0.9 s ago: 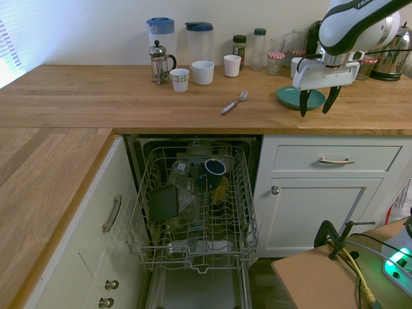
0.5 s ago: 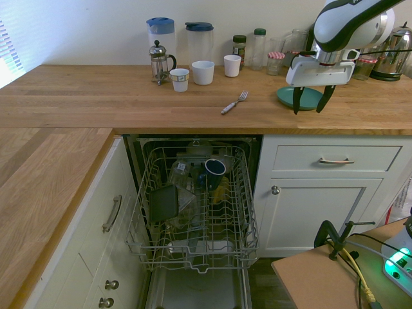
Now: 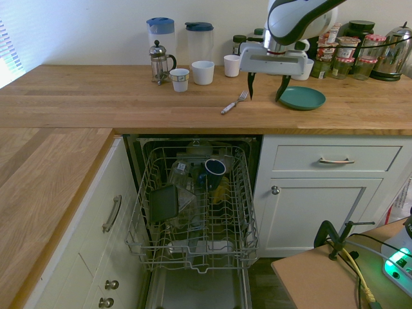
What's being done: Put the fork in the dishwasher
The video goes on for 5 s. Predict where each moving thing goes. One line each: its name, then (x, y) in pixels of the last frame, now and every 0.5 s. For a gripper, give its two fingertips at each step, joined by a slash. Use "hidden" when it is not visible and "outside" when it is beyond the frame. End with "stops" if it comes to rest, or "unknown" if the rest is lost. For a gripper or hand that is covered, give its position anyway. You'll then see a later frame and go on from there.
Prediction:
white-handled fork: (235, 102) (235, 102) (235, 102) (235, 102) (235, 102) (236, 103) (238, 103) (242, 99) (247, 92) (241, 121) (234, 145)
robot gripper: (251, 100)/(276, 101) (231, 96)/(253, 100) (229, 101)/(248, 106) (229, 103)/(248, 107) (230, 103)/(247, 108) (233, 104)/(244, 107) (236, 104)/(241, 105) (240, 98)/(243, 99) (245, 89)/(248, 90) (238, 119)/(241, 119) (232, 141)/(235, 141)

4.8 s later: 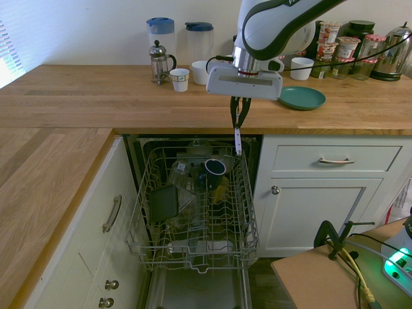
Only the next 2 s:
white-handled fork: (238, 132) (230, 165) (227, 193) (224, 220) (223, 220)
robot gripper: (235, 128)/(238, 128) (228, 160)/(231, 160) (225, 188)/(228, 188) (222, 214)/(226, 214) (221, 215)/(225, 215)

